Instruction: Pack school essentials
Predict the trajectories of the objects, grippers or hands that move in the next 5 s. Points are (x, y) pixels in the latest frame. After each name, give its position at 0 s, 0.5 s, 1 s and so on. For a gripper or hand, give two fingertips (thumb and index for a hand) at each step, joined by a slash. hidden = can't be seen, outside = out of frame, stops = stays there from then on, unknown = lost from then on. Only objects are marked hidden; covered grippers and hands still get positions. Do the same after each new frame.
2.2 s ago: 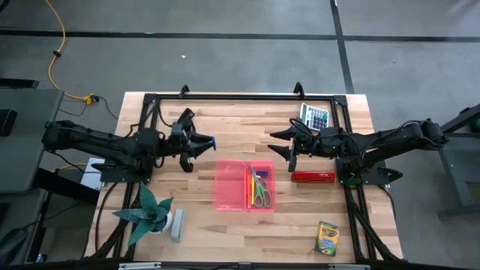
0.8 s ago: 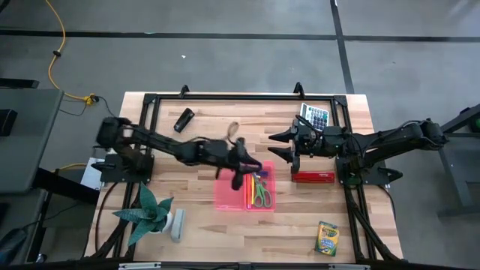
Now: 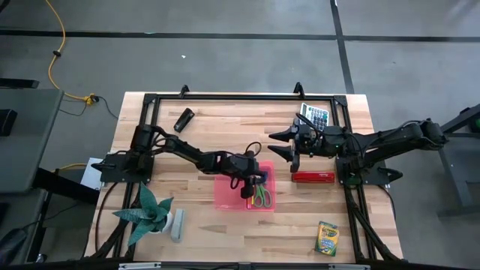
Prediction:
robot's left gripper: (265, 177)/(265, 181) (261, 166)/(261, 176) (235, 127)/(234, 137) (202, 127)/(201, 138) stops
robot's right gripper: (268, 146)/(269, 137) (268, 146)/(269, 136) (268, 146)/(269, 136) (268, 146)/(269, 136) (268, 146)/(269, 136) (272, 144)/(272, 143) (297, 147)/(297, 147) (296, 159)/(296, 159) (321, 217)/(321, 217) (329, 230)/(330, 225) (327, 233)/(327, 225)

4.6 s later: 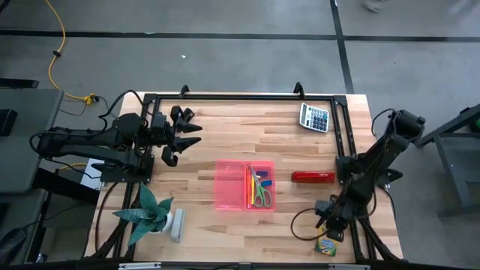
yellow crayon box: (327, 238) (324, 236) (320, 234) (298, 212) (268, 181) (267, 185) (266, 191) stops
robot's right gripper: (329, 232)/(330, 225) (327, 234)/(327, 226) (328, 229)/(328, 229) (304, 208)/(304, 208) (275, 173)/(275, 173) (271, 172)/(271, 172) (266, 181)/(266, 181) (267, 185)/(267, 185) (271, 184)/(271, 177) (280, 167)/(281, 160) (285, 144)/(285, 136)

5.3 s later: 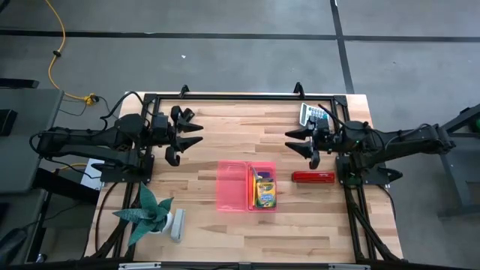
robot's left gripper: (203, 128)/(203, 137) (196, 139)/(196, 140) (186, 146)/(186, 146) (183, 151)/(183, 151) (189, 157)/(189, 157) (189, 157)/(189, 157) (189, 157)/(189, 157) (189, 157)/(189, 157) (189, 159)/(189, 159) stops
robot's right gripper: (285, 143)/(285, 135) (285, 144)/(285, 135) (285, 144)/(285, 137) (285, 143)/(285, 136) (291, 146)/(291, 146) (310, 152)/(310, 152) (303, 155)/(302, 155) stops

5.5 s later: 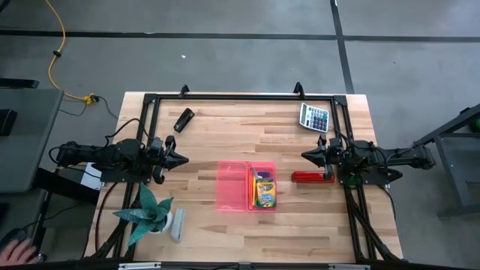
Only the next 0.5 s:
human hand: (38, 259)/(35, 248) (28, 261)/(31, 248)

